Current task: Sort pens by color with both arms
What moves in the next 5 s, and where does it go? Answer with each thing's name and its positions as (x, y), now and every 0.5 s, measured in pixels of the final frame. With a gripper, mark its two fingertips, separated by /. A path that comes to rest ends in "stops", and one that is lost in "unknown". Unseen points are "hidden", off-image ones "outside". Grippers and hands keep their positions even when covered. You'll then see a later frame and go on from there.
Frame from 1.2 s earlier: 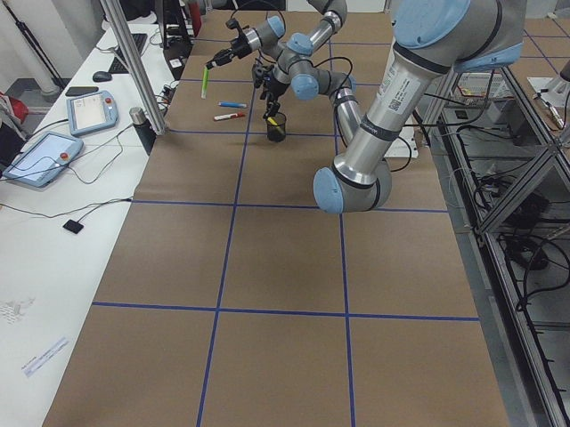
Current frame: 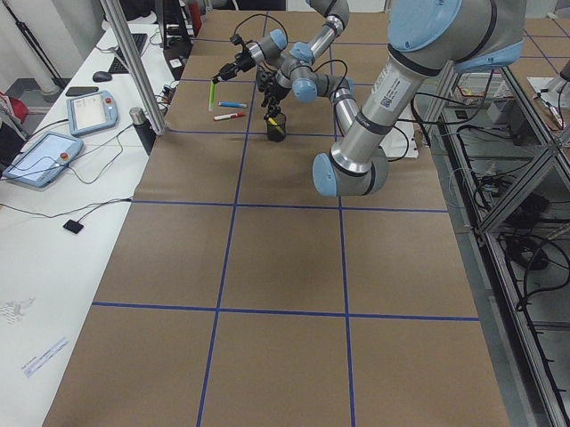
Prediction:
green pen: (211, 96) (225, 112) (234, 120) stops
yellow pen: (276, 126) (276, 126) (276, 126) (277, 123) (278, 117) (277, 111) (261, 107) (245, 104) (230, 101) (228, 111) (225, 120)
robot's left gripper: (265, 120)/(263, 108) (263, 120)/(262, 111) (266, 121)/(265, 113) (266, 120)/(265, 116) (265, 118)/(265, 115) (269, 103)/(269, 100) (263, 87)/(262, 83) (235, 83)/(234, 80) (220, 93)/(219, 89) (215, 97)/(214, 94) (221, 101)/(220, 98)
robot's right gripper: (212, 83)/(211, 82) (213, 86)/(212, 84) (215, 84)/(212, 80) (207, 73)/(205, 69) (201, 64)/(203, 58) (217, 59)/(222, 50) (241, 51)/(245, 39) (251, 44)/(253, 33) (258, 35)/(258, 27) (266, 24)/(265, 16) (265, 12)/(266, 5)

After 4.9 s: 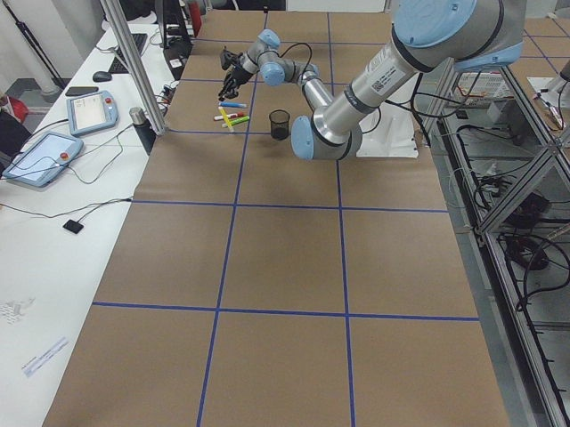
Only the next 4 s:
yellow pen: (226, 119) (222, 122) (218, 125) (215, 127) (215, 127) (215, 127) hidden hidden (215, 127)
robot's left gripper: (220, 101)/(219, 98) (225, 101)/(225, 89) (232, 96)/(233, 83) (240, 105)/(243, 91) (238, 135)/(244, 117) (230, 170)/(238, 151) (225, 206)/(233, 186) (201, 263)/(213, 238) (197, 305)/(209, 275)
robot's right gripper: (266, 15)/(266, 8) outside outside outside stops

